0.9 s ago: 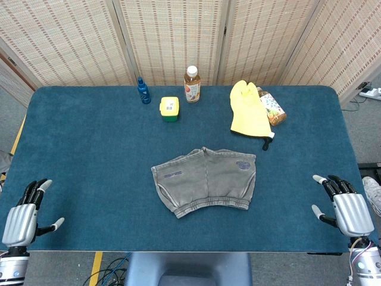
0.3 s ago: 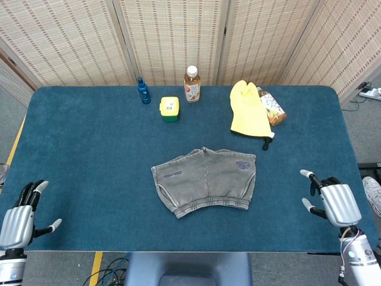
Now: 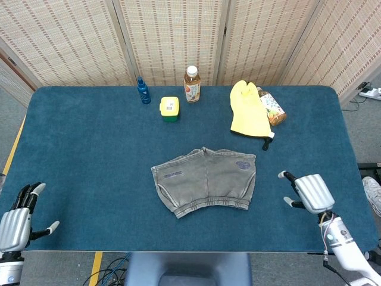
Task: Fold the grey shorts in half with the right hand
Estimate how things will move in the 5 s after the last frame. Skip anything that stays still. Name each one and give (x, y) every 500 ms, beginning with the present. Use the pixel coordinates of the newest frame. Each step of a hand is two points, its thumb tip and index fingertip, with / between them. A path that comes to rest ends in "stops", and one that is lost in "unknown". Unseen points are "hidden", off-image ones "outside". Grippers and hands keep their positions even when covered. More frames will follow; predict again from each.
grey shorts: (205, 180) (205, 180) (205, 180) (205, 180) (218, 181) (223, 182) (209, 183) (203, 183) stops
left robot hand: (58, 222)/(45, 184) (56, 224)/(42, 186) (56, 224)/(42, 187) (55, 225)/(42, 187) (57, 224)/(43, 186) (58, 222)/(45, 185) (50, 226)/(35, 189) (47, 227)/(32, 190) (48, 228)/(32, 191) (48, 226)/(32, 189) (55, 221)/(42, 184)
right robot hand: (285, 198)/(279, 176) (263, 192)/(258, 179) (252, 189)/(246, 176) (250, 188)/(245, 179) (267, 187)/(263, 179) (266, 181)/(260, 172) (221, 183)/(213, 177) (196, 191)/(188, 184) (191, 194)/(170, 175) (204, 184)/(184, 160) (261, 181)/(250, 151)

